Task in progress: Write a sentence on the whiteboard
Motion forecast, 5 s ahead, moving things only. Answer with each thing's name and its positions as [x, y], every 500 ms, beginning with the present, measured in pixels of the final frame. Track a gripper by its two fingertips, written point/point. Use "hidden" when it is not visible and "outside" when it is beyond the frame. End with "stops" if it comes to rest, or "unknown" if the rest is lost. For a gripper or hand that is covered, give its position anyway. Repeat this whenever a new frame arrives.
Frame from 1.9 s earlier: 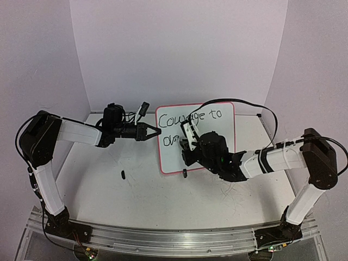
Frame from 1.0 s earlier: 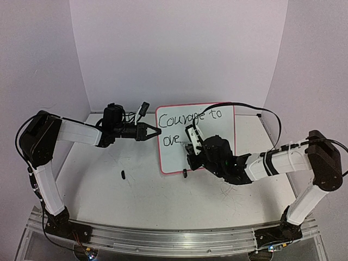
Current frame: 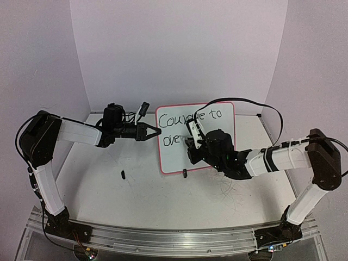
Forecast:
white marker pen: [186, 141] [186, 142] [186, 149] [186, 150] [187, 143] [191, 140] [195, 138] [194, 141] stops
right gripper: [184, 141]/[186, 139] [184, 141]/[186, 140] [184, 148]/[186, 146] [184, 149]/[186, 147] [185, 143]/[187, 141] [189, 139]/[191, 137] [193, 137]/[195, 135] [192, 140]/[194, 138] stops

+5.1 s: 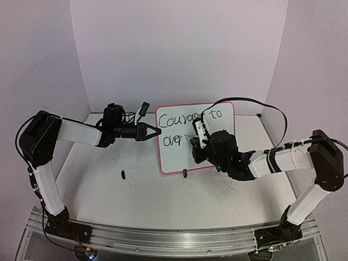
white marker pen: [192, 141] [190, 142] [190, 145] [190, 147] [193, 146] [196, 142] stops
right gripper: [190, 140]/[192, 139] [188, 141]/[190, 140] [188, 145]/[190, 143] [188, 146]/[190, 144] [190, 145]/[193, 144] [194, 142]/[196, 140] stops

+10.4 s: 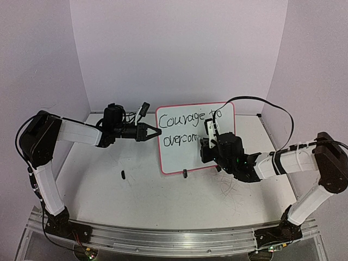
white marker pen: [201, 141] [201, 142] [204, 145] [205, 144] [205, 144] [207, 143] [206, 139] [206, 142] [208, 146] [211, 146] [212, 144]
right gripper: [200, 141]/[202, 139] [200, 141]/[202, 140] [202, 144]/[204, 142] [203, 144]/[206, 142] [203, 144]/[206, 142] [205, 142]/[208, 140] [204, 139]/[206, 137] [204, 141]/[206, 140] [206, 145]/[208, 144] [209, 145]/[211, 143] [210, 143]/[212, 141]

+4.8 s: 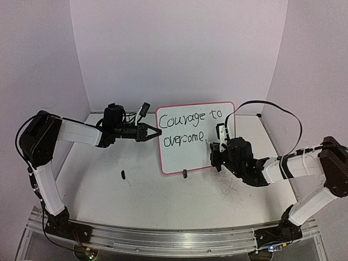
white marker pen: [211, 146] [214, 142] [235, 126] [241, 124] [230, 130] [216, 136] [215, 136] [214, 139] [195, 143] [167, 142] [150, 131]
black marker cap: [123, 175] [123, 175] [123, 175] [123, 175] [123, 175] [123, 175] [123, 175] [122, 175] [124, 152] [128, 124] [132, 110]
left gripper: [162, 131]/[162, 133] [162, 131]/[162, 133] [162, 132]/[162, 134] [157, 127]/[157, 130] [143, 147]/[137, 150] [127, 171]/[114, 175] [126, 173]/[114, 176] [124, 174]/[118, 176] [125, 150]/[122, 152] [128, 121]/[127, 123] [131, 106]/[131, 110]
right gripper: [209, 145]/[212, 143] [212, 140]/[214, 139] [232, 125]/[235, 123] [239, 122]/[241, 121] [227, 128]/[229, 126] [212, 135]/[215, 132] [210, 135]/[213, 133] [210, 138]/[212, 136] [191, 142]/[193, 140] [163, 141]/[165, 139] [146, 130]/[149, 127]

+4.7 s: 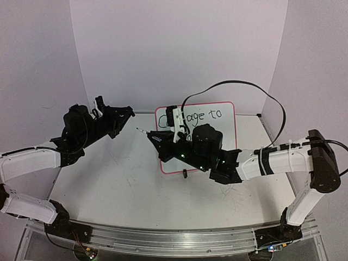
white marker pen: [151, 135] [149, 128] [147, 123] [147, 121] [146, 121] [145, 122] [141, 121] [134, 117] [128, 114] [125, 109] [121, 109]
black marker cap: [132, 113] [132, 108] [132, 108] [133, 109] [133, 109] [133, 110] [131, 109] [127, 107] [123, 105] [119, 100] [115, 101]
left gripper: [131, 109]/[131, 112] [131, 105]/[131, 108] [131, 104]/[132, 108] [131, 105]/[132, 109] [131, 105]/[132, 109] [131, 105]/[132, 109] [130, 105]/[131, 109] [126, 103]/[127, 107] [121, 101]/[123, 105] [117, 96]/[119, 100] [113, 97]/[115, 101]
right gripper: [147, 135]/[150, 132] [145, 127]/[148, 124] [144, 122]/[147, 120] [144, 120]/[146, 118] [143, 121]/[145, 118] [142, 122]/[145, 119] [139, 120]/[141, 118] [132, 116]/[135, 115] [125, 114]/[129, 112] [122, 108]/[125, 106] [119, 109]/[122, 107]

